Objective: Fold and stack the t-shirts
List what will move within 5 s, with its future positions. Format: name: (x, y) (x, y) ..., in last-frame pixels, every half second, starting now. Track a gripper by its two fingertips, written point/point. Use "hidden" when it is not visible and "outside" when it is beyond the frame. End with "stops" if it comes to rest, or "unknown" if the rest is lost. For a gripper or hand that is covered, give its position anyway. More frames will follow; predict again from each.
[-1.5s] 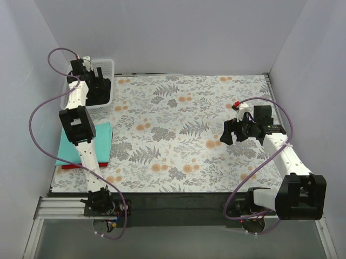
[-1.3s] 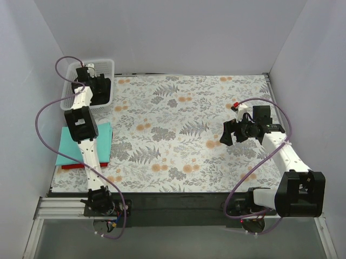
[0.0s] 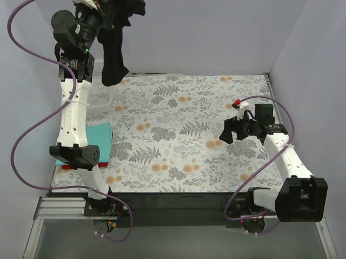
black t-shirt: (115, 39) (158, 109) (170, 131) (171, 132) (172, 133) (183, 144) (187, 148) (185, 149) stops
robot's left gripper: outside (148, 61)/(155, 62) (133, 119)/(142, 119) (146, 141)/(156, 142) (148, 141)/(149, 141) (141, 157)/(144, 159) (166, 124)/(171, 131) (165, 133)/(166, 134) (130, 143)/(135, 144) (163, 138)/(170, 143) (163, 142)/(170, 148)
robot's right gripper: (220, 137)/(233, 130) (220, 136)/(233, 129) (213, 139)/(225, 131) (191, 151)/(199, 142) (198, 148)/(198, 148) (222, 151)/(222, 151) (228, 160)/(228, 160) (231, 161)/(231, 161) (233, 164)/(236, 159) (234, 162)/(238, 158) (231, 177)/(233, 173)

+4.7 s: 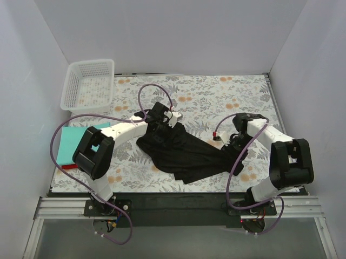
black t-shirt: (184, 152) (184, 152) (184, 152) (184, 151) (183, 151) (184, 152) (189, 149) (194, 145) stops
robot's left gripper: (164, 141)/(171, 147) (162, 142)/(170, 147) (162, 142)/(170, 147) (162, 142)/(170, 147) (147, 131)/(148, 131) (115, 140)/(116, 141) (105, 140)/(106, 140) (114, 127)/(116, 127) (121, 129)/(122, 129) (123, 131)/(124, 131) (123, 132)/(124, 131)
robot's right gripper: (232, 170)/(235, 165) (232, 175)/(234, 172) (232, 169)/(234, 165) (235, 174)/(237, 170) (238, 165)/(238, 165) (252, 159)/(252, 159) (261, 154)/(261, 154) (270, 139)/(270, 139) (257, 134)/(260, 130) (216, 166)/(218, 160) (208, 170)/(209, 168)

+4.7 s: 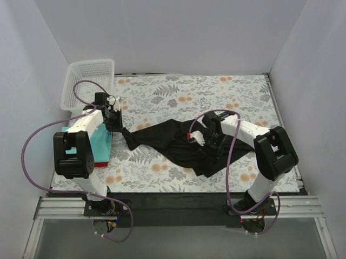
black t-shirt: (192, 146) (192, 146) (187, 141) (180, 136) (176, 132) (176, 132) (176, 132) (180, 133) (185, 135) stops
robot's left gripper: (123, 131)/(124, 131) (123, 132)/(124, 131) (123, 109)/(124, 108) (120, 86)/(121, 85) (124, 100)/(125, 99) (124, 102)/(125, 101) (124, 105)/(125, 104) (122, 118)/(123, 117) (125, 137)/(132, 135) (134, 151)/(133, 160) (141, 164)/(136, 170)
robot's right gripper: (211, 168)/(213, 163) (210, 168)/(210, 168) (220, 139)/(220, 139) (232, 113)/(233, 112) (197, 136)/(200, 130) (188, 133)/(191, 127) (190, 134)/(190, 134) (216, 125)/(216, 125) (243, 138)/(243, 138) (246, 147)/(246, 147) (246, 149)/(246, 149)

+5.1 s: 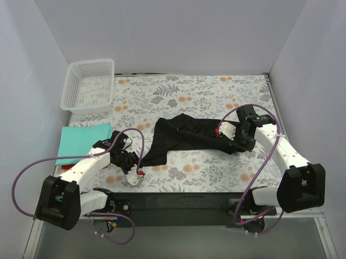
black t-shirt: (186, 135) (187, 135) (193, 126) (199, 81) (198, 80) (195, 94) (190, 120) (187, 146) (182, 152) stops
robot's left gripper: (142, 163)/(137, 169) (145, 157)/(141, 161) (149, 119)/(149, 121) (109, 52)/(110, 52) (127, 50)/(128, 50) (111, 53)/(112, 54) (50, 61)/(54, 62) (109, 67)/(111, 68) (136, 102)/(137, 102) (138, 95)/(139, 96) (139, 99)/(140, 99)
robot's right gripper: (245, 149)/(245, 149) (246, 150)/(246, 150) (251, 130)/(251, 130) (266, 49)/(266, 49) (274, 45)/(274, 45) (286, 45)/(286, 45) (342, 49)/(342, 49) (263, 71)/(263, 71) (234, 110)/(234, 110) (233, 103)/(233, 103) (235, 105)/(235, 105)

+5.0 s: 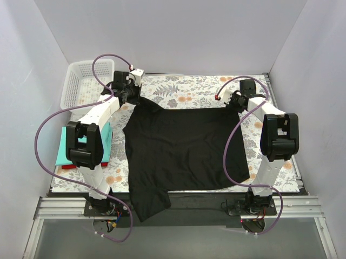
black t-shirt: (183, 152) (183, 152) (186, 147) (187, 144) (187, 140) (188, 138) stops
robot's left gripper: (139, 99)/(141, 100) (137, 104)/(139, 105) (141, 93)/(142, 94) (146, 83)/(150, 84) (136, 87)/(144, 89) (129, 145)/(131, 145) (135, 146)/(136, 146) (140, 144)/(141, 145) (133, 146)/(135, 146) (127, 137)/(132, 140) (131, 138)/(136, 140)
robot's right gripper: (235, 107)/(235, 107) (235, 109)/(235, 109) (237, 104)/(237, 104) (240, 98)/(241, 96) (243, 101)/(251, 90) (238, 138)/(238, 137) (240, 146)/(240, 146) (240, 146)/(240, 146) (242, 152)/(242, 152) (240, 147)/(241, 146) (242, 161)/(244, 158)

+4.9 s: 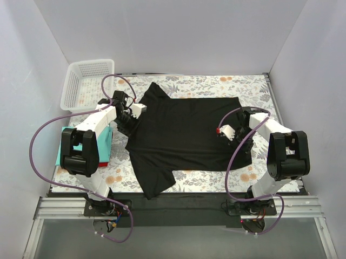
robot's left gripper: (131, 137)/(135, 140) (132, 141)/(137, 143) (133, 139)/(138, 142) (133, 139)/(138, 141) (133, 140)/(138, 142) (133, 140)/(138, 143) (133, 140)/(138, 143) (133, 142)/(138, 144) (133, 144)/(137, 146) (135, 141)/(139, 143) (146, 167)/(148, 171)
robot's right gripper: (242, 159)/(243, 157) (245, 155)/(249, 151) (244, 159)/(247, 157) (247, 161)/(247, 161) (248, 167)/(253, 164) (245, 160)/(248, 158) (244, 158)/(247, 157) (251, 165)/(251, 165) (253, 178)/(258, 175) (249, 145)/(254, 142) (237, 138)/(241, 136)

